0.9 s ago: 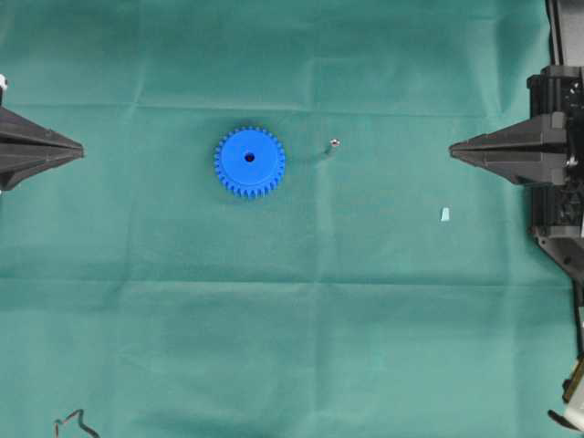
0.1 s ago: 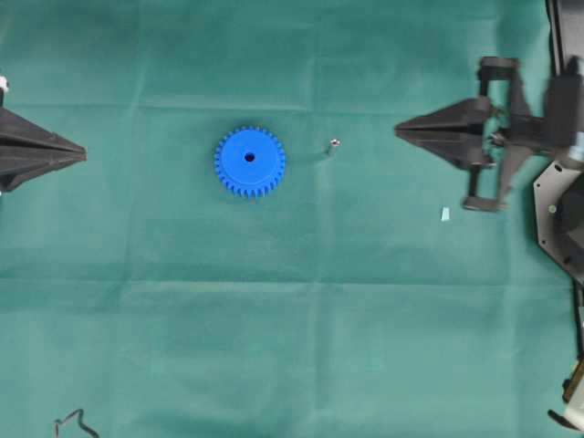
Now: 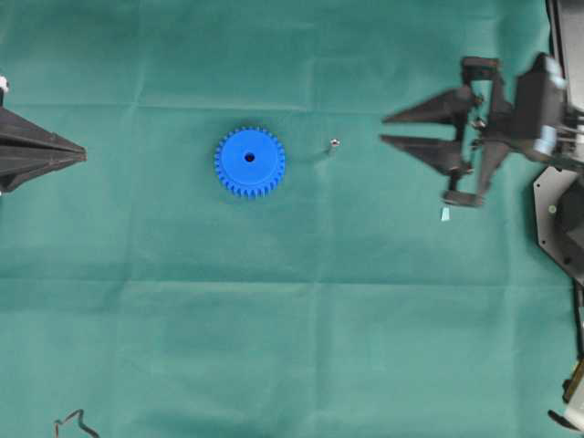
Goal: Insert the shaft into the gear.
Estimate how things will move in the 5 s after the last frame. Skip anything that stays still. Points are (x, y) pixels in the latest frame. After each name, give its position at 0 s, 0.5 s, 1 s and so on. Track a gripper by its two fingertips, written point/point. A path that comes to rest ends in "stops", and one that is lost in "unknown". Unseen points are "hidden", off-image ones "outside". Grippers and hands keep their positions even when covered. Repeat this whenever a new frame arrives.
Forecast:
small metal shaft: (333, 147) (333, 147) (333, 147) (334, 146) (336, 144) (330, 133) (287, 136) (254, 142) (250, 150) (250, 153) (248, 155)
right gripper: (382, 120)/(380, 138) (357, 117)/(349, 150) (337, 117)/(326, 156) (328, 125)/(322, 152) (326, 135)/(324, 145) (320, 125)/(317, 136) (276, 128)/(273, 139) (244, 134)/(241, 146) (239, 142)/(237, 153) (240, 146)/(238, 157) (237, 146)/(236, 159)

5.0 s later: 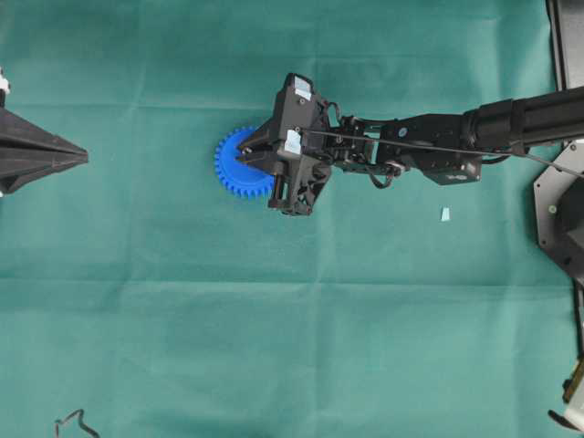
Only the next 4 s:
right gripper: (237, 147)/(235, 159) (244, 125)/(241, 159) (252, 103)/(248, 158) (339, 87)/(334, 147) (433, 84)/(427, 147) stops

